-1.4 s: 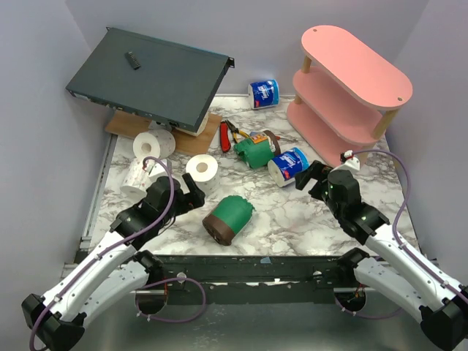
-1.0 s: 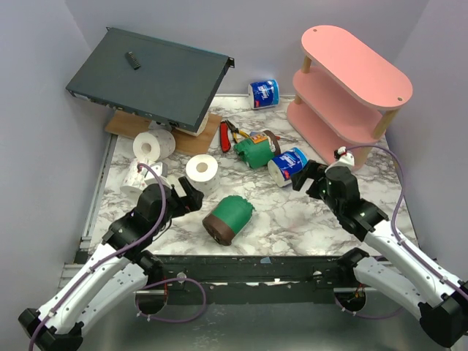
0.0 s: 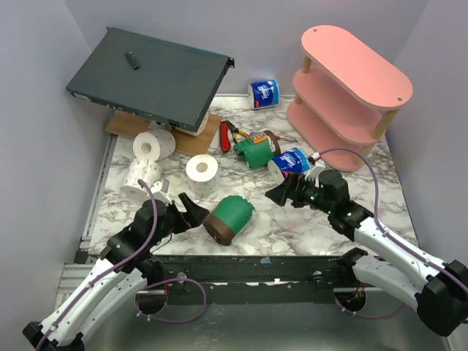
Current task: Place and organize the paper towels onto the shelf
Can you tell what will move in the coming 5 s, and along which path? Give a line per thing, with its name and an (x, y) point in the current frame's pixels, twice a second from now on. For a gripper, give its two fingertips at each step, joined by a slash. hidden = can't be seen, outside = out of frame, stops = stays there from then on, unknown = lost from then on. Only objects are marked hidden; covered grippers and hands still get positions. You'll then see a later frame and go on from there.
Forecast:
green-wrapped roll with brown base: (228, 219) (228, 219) (228, 219) (228, 219) (229, 217) (233, 214) (240, 211) (241, 211) (239, 211) (237, 213) (236, 215)
robot's left gripper: (189, 216)/(208, 211) (198, 236)/(213, 230) (209, 234)/(221, 229) (211, 231)/(225, 226) (206, 224)/(220, 219) (209, 221)/(223, 217) (215, 215)/(229, 212) stops
robot's right gripper: (266, 193)/(282, 193) (250, 202)/(265, 200) (243, 204)/(257, 202) (247, 209)/(260, 206) (246, 203)/(260, 202) (237, 211)/(249, 208) (250, 213)/(262, 210) (247, 214)/(258, 213) (242, 218)/(250, 215) (239, 218)/(245, 217) (237, 217)/(242, 217)

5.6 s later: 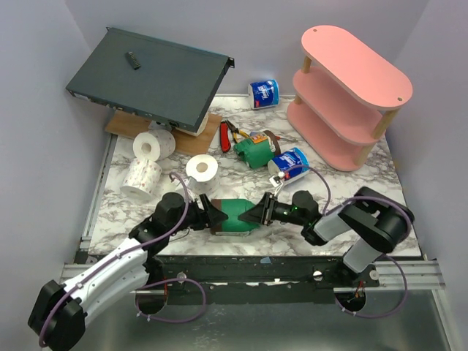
green-wrapped roll with brown base: (235, 216) (250, 192) (257, 199) (258, 203) (258, 207) (258, 208) (258, 209) (257, 209) (256, 209) (258, 210) (270, 173)
robot's left gripper: (215, 217)/(227, 215) (204, 203)/(217, 202) (198, 205)/(213, 203) (199, 209)/(214, 206) (201, 212)/(216, 209) (202, 212)/(217, 209) (204, 213)/(218, 210) stops
robot's right gripper: (239, 217)/(240, 217) (254, 196)/(258, 194) (253, 203)/(257, 200) (253, 211)/(258, 207) (244, 218)/(261, 205) (254, 189)/(280, 184) (262, 196)/(284, 196) (261, 201)/(277, 201) (261, 205)/(273, 205) (265, 205)/(273, 204) (279, 167)/(287, 167)

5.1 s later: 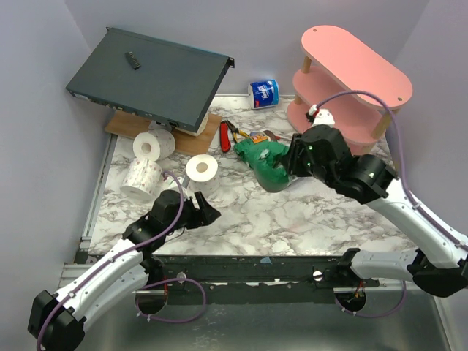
green-wrapped roll with brown base: (272, 167) (317, 99) (336, 64) (349, 65) (363, 67) (368, 68) (370, 68) (371, 68) (370, 68) (367, 61) (362, 51)
robot's left gripper: (205, 215)/(219, 213) (208, 212)/(222, 210) (212, 210)/(225, 208) (215, 208)/(227, 207) (218, 210)/(231, 208) (219, 210)/(232, 208) (221, 209)/(233, 208) (225, 210)/(237, 209) stops
robot's right gripper: (285, 159)/(294, 159) (330, 92)/(338, 95) (354, 57)/(362, 63) (392, 52)/(398, 60) (391, 49)/(396, 56) (390, 36)/(404, 57) (389, 37)/(410, 63) (364, 89)/(395, 101) (355, 81)/(385, 91) (351, 75)/(380, 84) (344, 67)/(372, 76)

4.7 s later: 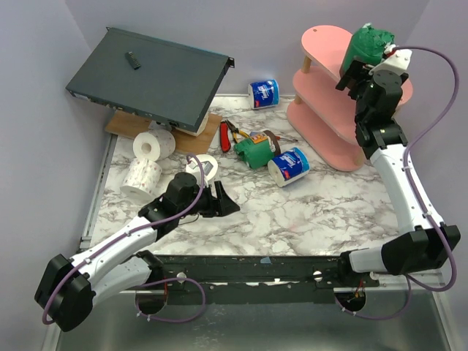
green-wrapped roll with brown base: (365, 57) (361, 47) (354, 40) (348, 34) (344, 31) stops
robot's left gripper: (226, 207)/(239, 207) (226, 209)/(239, 209) (226, 210)/(239, 209) (227, 209)/(240, 209) (228, 208)/(241, 207) (228, 208)/(241, 207) (226, 207)/(239, 207) (222, 206)/(236, 206) (232, 191)/(245, 188) (246, 159)/(260, 154) (241, 162)/(258, 152)
robot's right gripper: (349, 71)/(377, 81) (343, 64)/(371, 73) (337, 60)/(365, 68) (329, 54)/(356, 61) (322, 51)/(348, 57) (321, 51)/(348, 57) (334, 54)/(361, 63) (286, 119)/(306, 117) (283, 171)/(305, 175) (287, 182)/(307, 184) (289, 185)/(309, 186)

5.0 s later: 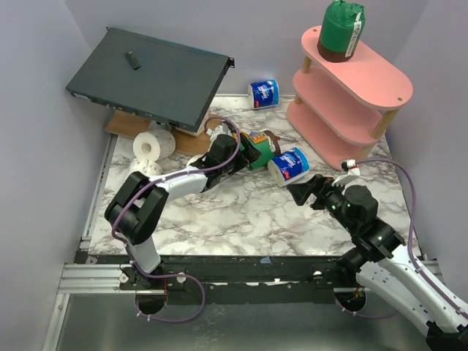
green-wrapped roll with orange label: (257, 149) (258, 149) (258, 149) (259, 149) (257, 166) (255, 193) (259, 212) stops
robot's left gripper: (241, 162)/(258, 152) (247, 153)/(261, 144) (255, 154)/(264, 148) (257, 152)/(263, 148) (256, 155)/(261, 154) (256, 183)/(263, 186) (258, 203)/(265, 207) (239, 188)/(261, 198) (208, 202)/(228, 202) (208, 203)/(228, 202) (210, 210)/(229, 208)
robot's right gripper: (289, 185)/(309, 186) (290, 185)/(309, 186) (289, 186)/(309, 187) (290, 186)/(309, 187) (293, 186)/(312, 187) (295, 187)/(314, 188) (293, 188)/(312, 191) (287, 186)/(306, 191) (271, 199)/(289, 198) (261, 207)/(280, 204) (263, 208)/(279, 206)

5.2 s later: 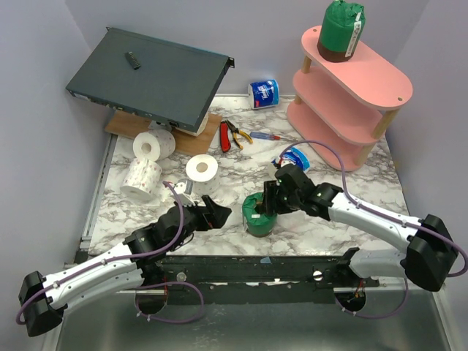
green-wrapped roll with orange label: (260, 214) (259, 214) (272, 160) (312, 103) (359, 46) (373, 44) (379, 47) (375, 51) stops
robot's right gripper: (262, 209)/(275, 207) (264, 208)/(273, 206) (277, 160)/(287, 159) (340, 80)/(351, 85) (372, 46)/(383, 54) (401, 46)/(409, 55) (390, 53)/(397, 62) (386, 55)/(393, 64) (383, 54)/(392, 64) (379, 48)/(394, 66) (379, 44)/(396, 64)

